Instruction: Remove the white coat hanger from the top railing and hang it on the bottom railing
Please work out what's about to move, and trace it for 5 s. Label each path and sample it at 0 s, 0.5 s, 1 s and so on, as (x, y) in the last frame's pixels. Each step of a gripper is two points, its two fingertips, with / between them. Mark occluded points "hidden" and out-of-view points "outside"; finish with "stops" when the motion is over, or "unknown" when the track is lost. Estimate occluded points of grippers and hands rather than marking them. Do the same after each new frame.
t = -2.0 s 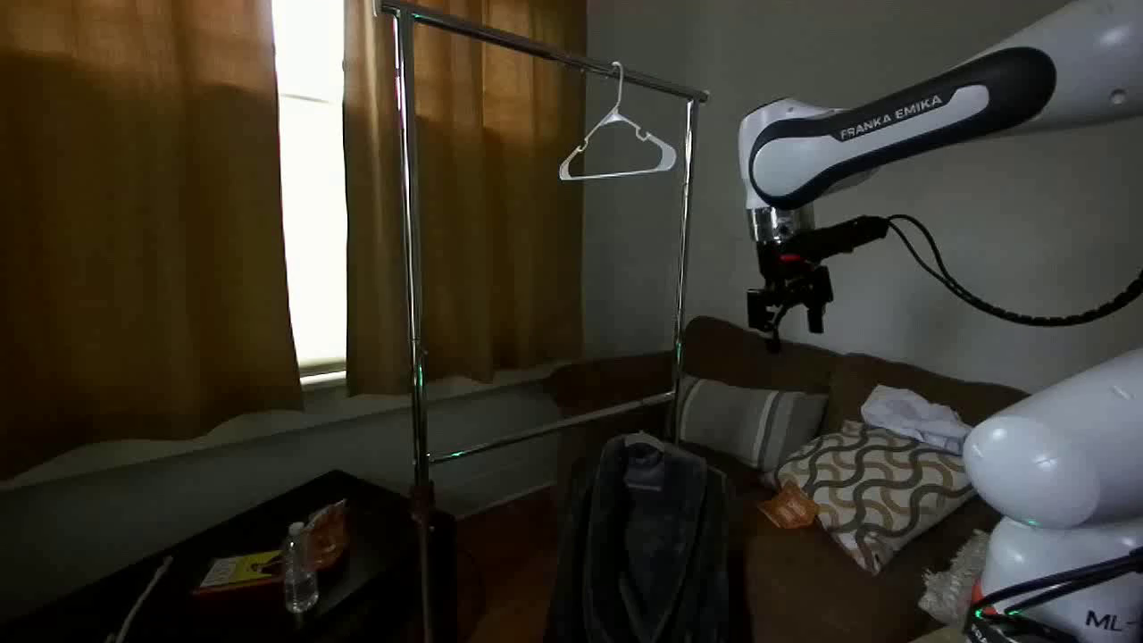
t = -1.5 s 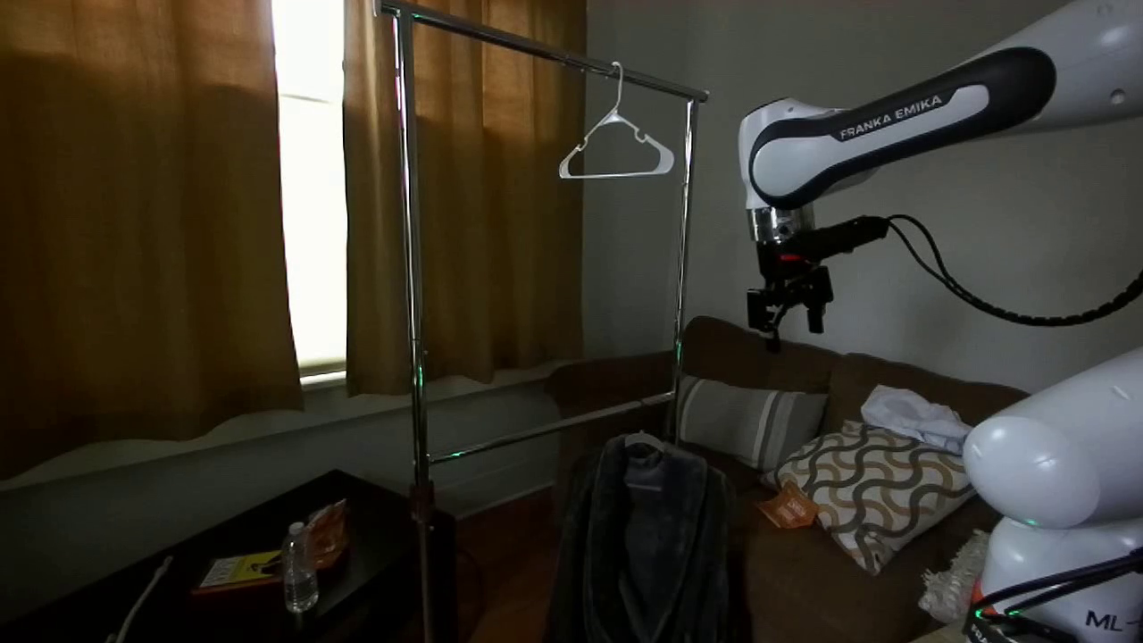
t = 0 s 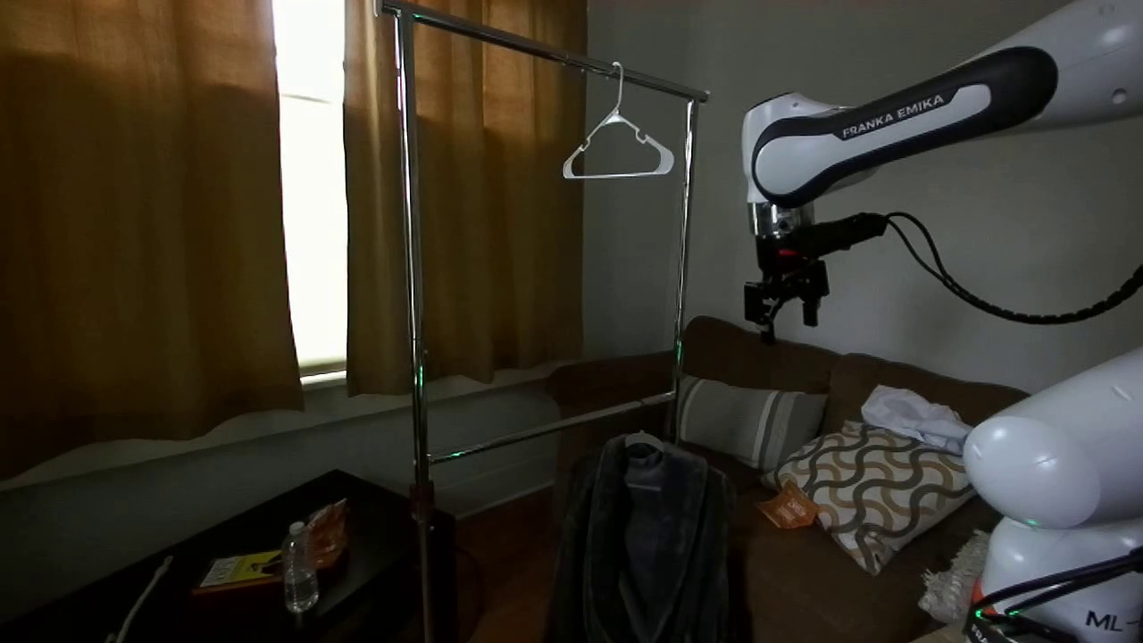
gripper: (810, 326)/(772, 345) (809, 319)/(770, 336) (808, 319)/(770, 336) (808, 319)/(770, 336) (809, 319)/(770, 336) (818, 312)/(778, 326) (816, 308)/(776, 322) (759, 206)/(724, 228) (723, 169)/(689, 193) (710, 154)/(674, 174) (690, 122)/(650, 134)

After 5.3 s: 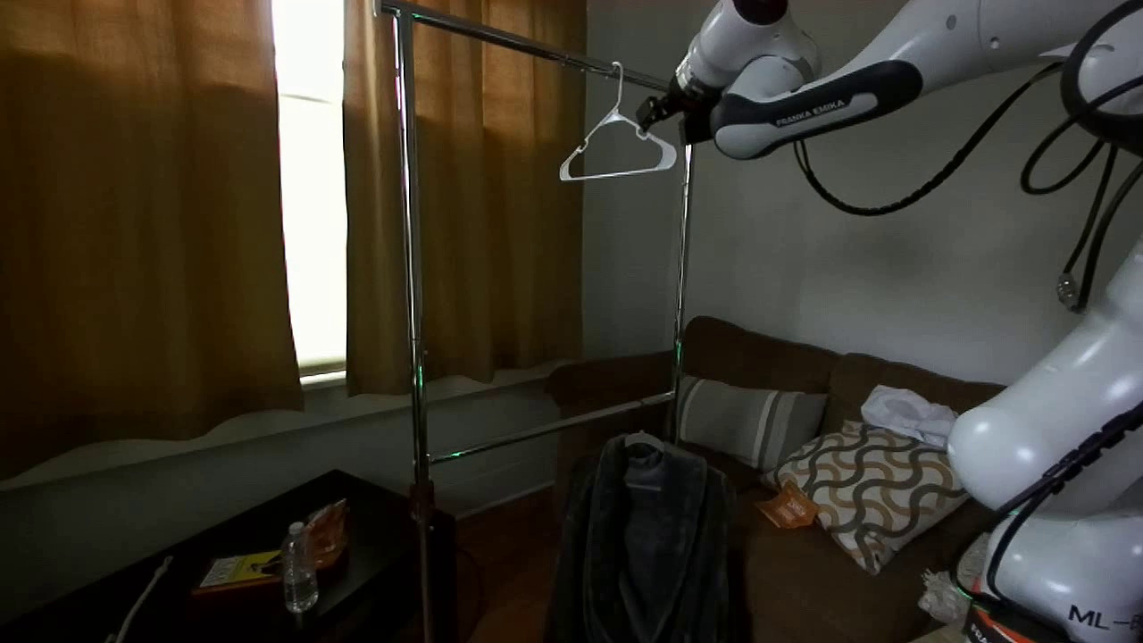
gripper: (684, 117)/(645, 128) (663, 116)/(625, 123) (649, 120)/(612, 122) (627, 126)/(611, 126) (623, 122)/(609, 122) (635, 117)/(601, 117) (630, 124)/(594, 124) (622, 122)/(586, 122) (610, 119)/(583, 117) (599, 121)/(592, 120) (603, 112)/(600, 112)

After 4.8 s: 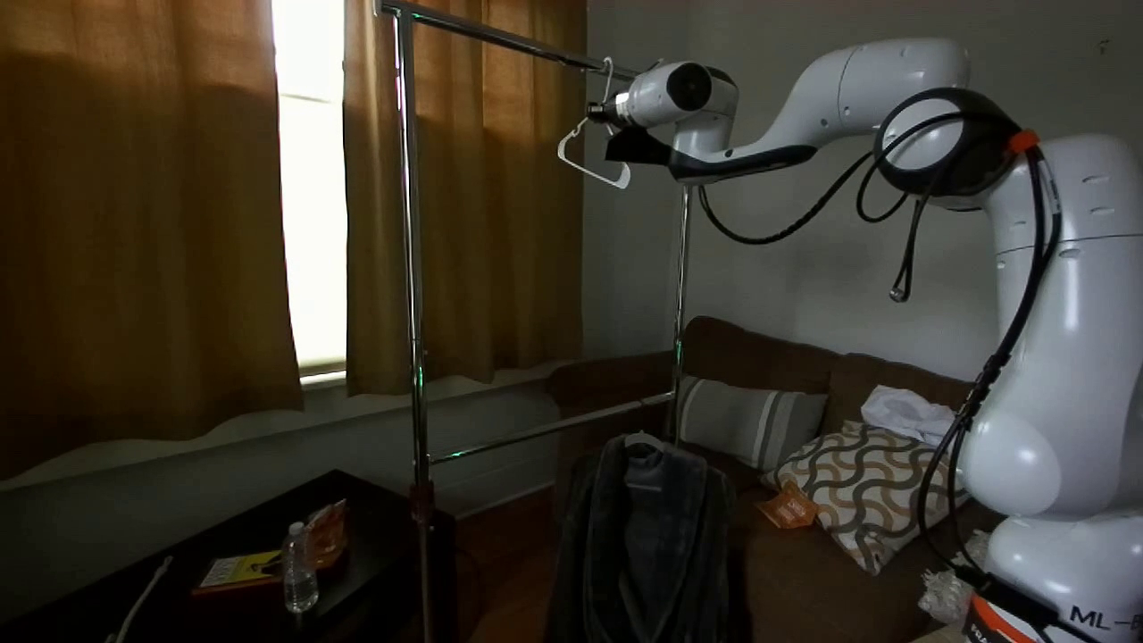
white coat hanger: (598, 139) (604, 116) (609, 111) (616, 136) (624, 163) (639, 195) (659, 230) (659, 233) (654, 279) (659, 316) (664, 354)
gripper: (599, 119)/(596, 118) (607, 94)/(604, 93) (612, 90)/(609, 90) (614, 117)/(611, 117) (618, 139)/(615, 138) (641, 187)/(638, 187) (654, 218)/(650, 218) (653, 220)/(650, 220) (650, 267)/(646, 267) (654, 309)/(651, 308) (653, 347)/(650, 347)

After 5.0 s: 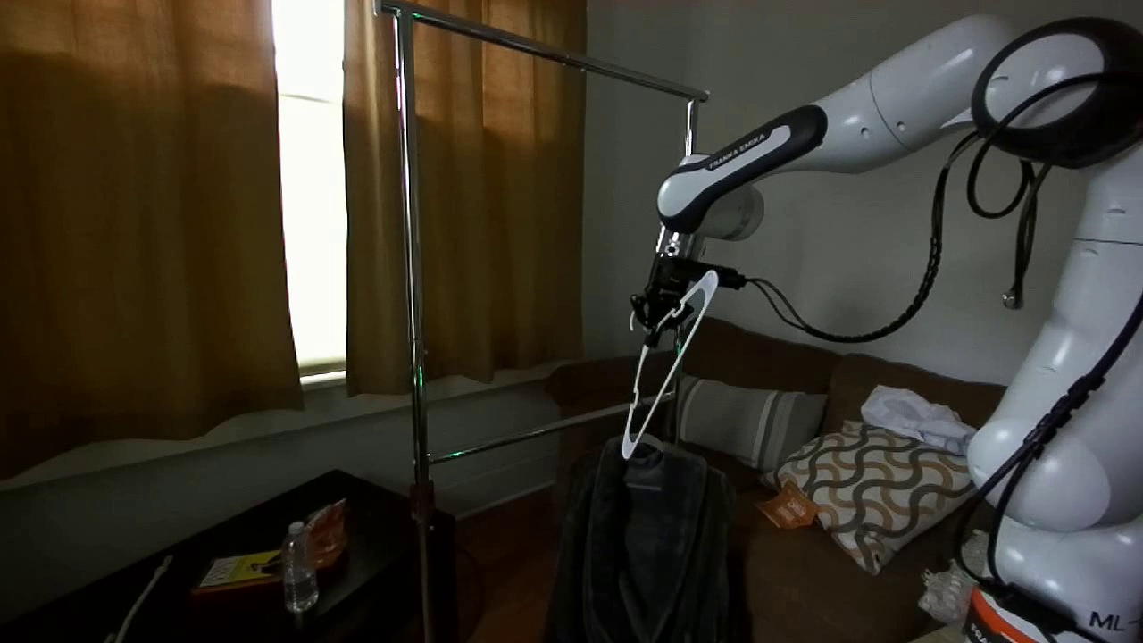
white coat hanger: (664, 354) (656, 381) (641, 395) (638, 402) (636, 409) (634, 418) (628, 429) (624, 438) (621, 443) (613, 453) (599, 470)
gripper: (653, 347)/(650, 347) (641, 377)/(638, 377) (627, 390)/(625, 390) (622, 401)/(620, 401) (622, 401)/(619, 401) (621, 413)/(619, 414) (615, 422)/(612, 422) (608, 432)/(606, 432) (605, 437)/(603, 438) (610, 440)/(603, 442) (619, 437)/(596, 440)

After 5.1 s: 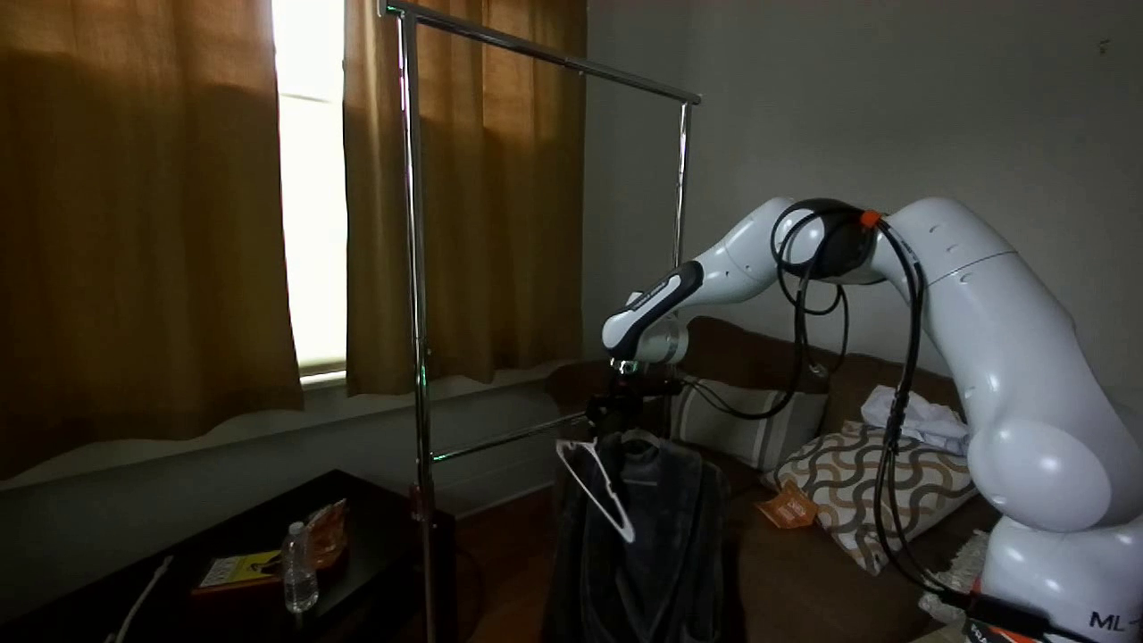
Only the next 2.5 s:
gripper: (620, 434)/(595, 438) (622, 418)/(595, 422) (630, 390)/(602, 394) (648, 358)/(620, 366) (650, 333)/(620, 341) unknown

